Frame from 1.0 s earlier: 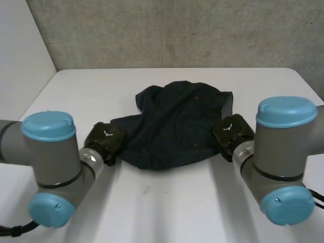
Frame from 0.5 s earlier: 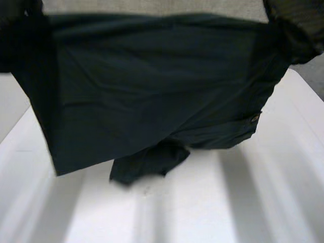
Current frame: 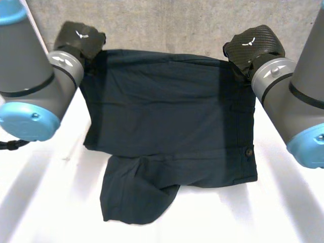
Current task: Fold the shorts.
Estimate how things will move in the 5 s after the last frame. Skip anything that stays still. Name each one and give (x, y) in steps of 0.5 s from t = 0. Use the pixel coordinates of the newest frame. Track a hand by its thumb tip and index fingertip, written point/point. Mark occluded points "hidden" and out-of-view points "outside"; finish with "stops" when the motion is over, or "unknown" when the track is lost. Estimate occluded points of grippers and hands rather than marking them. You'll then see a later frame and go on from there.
dark navy shorts: (167, 129) (145, 69) (144, 73) (157, 118) (163, 140) (164, 142) (162, 141) (163, 138) (172, 160) (181, 157) (183, 149)
left robot hand: (96, 63)/(103, 51) outside outside (115, 55)/(118, 25) (107, 103)/(112, 58) (108, 183)/(112, 151) (109, 188)/(113, 170) (111, 182)/(116, 167) (91, 206)/(94, 189) (119, 148)/(127, 126) (129, 118)/(139, 92)
right robot hand: (235, 73)/(229, 58) outside outside (209, 61)/(202, 25) (227, 120)/(212, 80) (231, 162)/(219, 135) (228, 158)/(220, 143) (233, 151)/(226, 137) (251, 190)/(241, 173) (258, 159)/(249, 142) (258, 132)/(252, 102)

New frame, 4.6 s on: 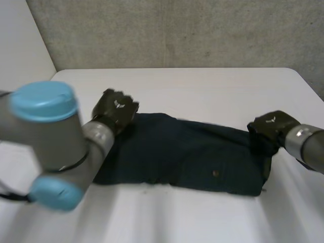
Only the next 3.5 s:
dark navy shorts: (182, 154) (183, 148) (184, 146) (187, 150) (189, 154) (184, 155) (178, 157) (171, 158)
left robot hand: (128, 132)/(137, 109) (129, 114)/(140, 88) (128, 110)/(138, 77) (120, 125)/(128, 83) (112, 140)/(119, 89) (117, 141)/(123, 88) (124, 139)/(131, 86) (131, 136)/(138, 84)
right robot hand: (258, 149)/(250, 132) (258, 128)/(253, 94) (247, 118)/(243, 79) (219, 128)/(212, 96) (190, 137)/(182, 113) (191, 134)/(182, 105) (199, 129)/(189, 91) (207, 123)/(196, 77)

